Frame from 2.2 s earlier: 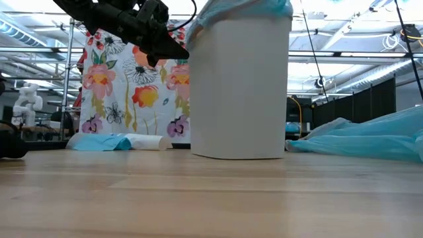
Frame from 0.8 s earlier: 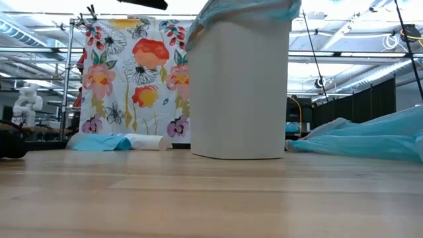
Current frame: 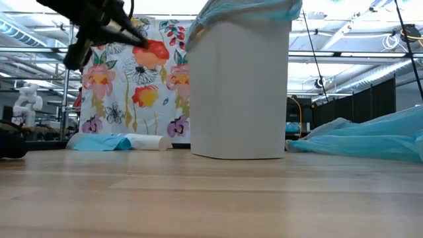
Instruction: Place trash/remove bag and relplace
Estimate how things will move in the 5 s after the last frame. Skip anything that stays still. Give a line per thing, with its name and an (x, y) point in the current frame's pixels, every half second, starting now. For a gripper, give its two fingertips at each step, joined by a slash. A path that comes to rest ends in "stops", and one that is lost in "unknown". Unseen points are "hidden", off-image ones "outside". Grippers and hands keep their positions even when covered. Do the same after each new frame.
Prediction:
filled blue trash bag: (241, 53) (241, 53) (241, 53) (241, 53) (241, 53) (242, 52) (240, 50) (237, 46) (235, 42) (234, 37) (233, 34)
robot's left gripper: (147, 50)/(148, 47) (172, 32)/(173, 29) (180, 21)/(182, 9) (193, 33)/(196, 19) (198, 36)/(202, 23) (203, 29)/(203, 29) (189, 20)/(189, 20) (174, 6)/(174, 6) outside outside outside

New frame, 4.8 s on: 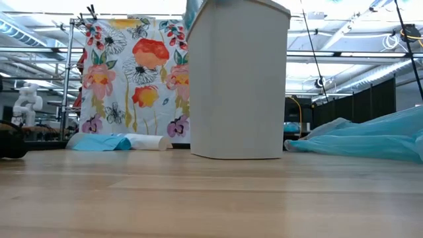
filled blue trash bag: (233, 34) (233, 33) (233, 32) (233, 31) (233, 30) (234, 27) (234, 26) (235, 24) (235, 21) hidden hidden

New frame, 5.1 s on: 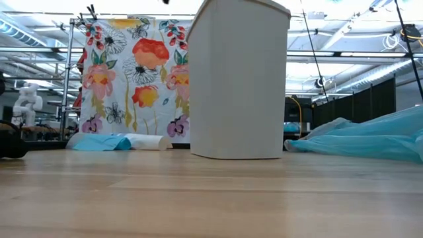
white trash bin: (237, 80) (237, 80) (237, 80) (237, 80) (237, 80) (237, 80) (237, 80) (237, 80) (237, 80) (234, 80) (226, 79)
filled blue trash bag: hidden hidden hidden (283, 2) (316, 6) (372, 12) (338, 43) (302, 77) (319, 96) (318, 102) (305, 110)
robot's left gripper: outside (166, 21)/(166, 21) (158, 47)/(158, 47) (155, 59)/(155, 59) (153, 61)/(153, 61) (153, 61)/(153, 61) (159, 56)/(159, 56) (157, 57)/(157, 57) (159, 60)/(159, 60) (156, 63)/(156, 63) (155, 63)/(155, 63)
robot's right gripper: outside outside outside outside outside outside outside outside (300, 45)/(300, 45) (305, 72)/(305, 72) (292, 112)/(292, 112)

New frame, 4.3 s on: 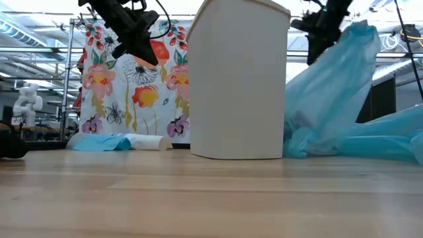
white trash bin: (237, 80) (230, 80) (222, 79) (214, 79) stops
filled blue trash bag: (324, 99) (310, 107) (297, 115) (283, 123) (287, 118) (280, 106) (280, 106) (286, 114) (289, 118) (292, 121) (295, 123)
robot's left gripper: (156, 63)/(156, 63) (155, 63)/(155, 63) (155, 63)/(155, 63) (156, 63)/(156, 63) (156, 63)/(156, 63) (155, 63)/(155, 63) (155, 64)/(155, 64) (154, 64)/(154, 64) (154, 64)/(154, 64) (154, 64)/(154, 64) (151, 70)/(151, 70)
robot's right gripper: (307, 63)/(307, 63) (298, 93)/(298, 93) (271, 132)/(271, 132) (238, 128)/(238, 128) (249, 110)/(257, 116) (244, 57)/(250, 66) (253, 66)/(259, 70) (249, 62)/(253, 65) (300, 77)/(310, 77) (338, 110)/(350, 108) (335, 125)/(348, 124)

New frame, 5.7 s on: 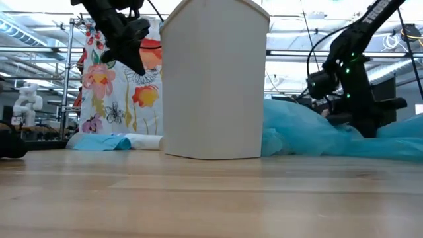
empty blue trash bag: (377, 141) (357, 81) (329, 37) (287, 17) (248, 2) (215, 4) (207, 4) (209, 4) (206, 3) (205, 3) (211, 4)
robot's left gripper: (143, 73)/(143, 73) (129, 62)/(129, 62) (116, 87)/(116, 87) (123, 84)/(123, 84) (122, 84)/(122, 84) (134, 72)/(134, 72) (163, 59)/(163, 59) outside outside outside (170, 6)/(170, 6)
robot's right gripper: (373, 147)/(374, 147) (348, 83)/(348, 83) outside outside outside outside outside outside outside outside outside

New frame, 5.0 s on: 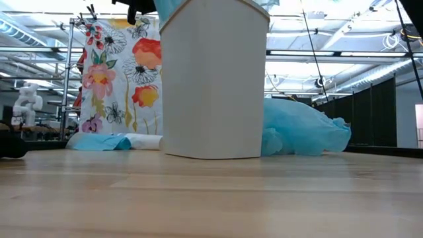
empty blue trash bag: (211, 4) (218, 7) (217, 7) (215, 7) (208, 7) (211, 9) (211, 11) (210, 12) stops
robot's left gripper: (170, 6)/(170, 6) (167, 14)/(167, 14) (167, 14)/(167, 14) (167, 16)/(167, 16) (166, 17)/(166, 17) (165, 23)/(165, 23) (167, 12)/(167, 12) (163, 3)/(163, 3) (163, 2)/(163, 2) (163, 3)/(163, 3) (162, 10)/(162, 10)
robot's right gripper: outside outside outside outside (201, 30)/(201, 30) (210, 18)/(210, 18) (185, 19)/(185, 19) (195, 28)/(195, 28) outside outside outside

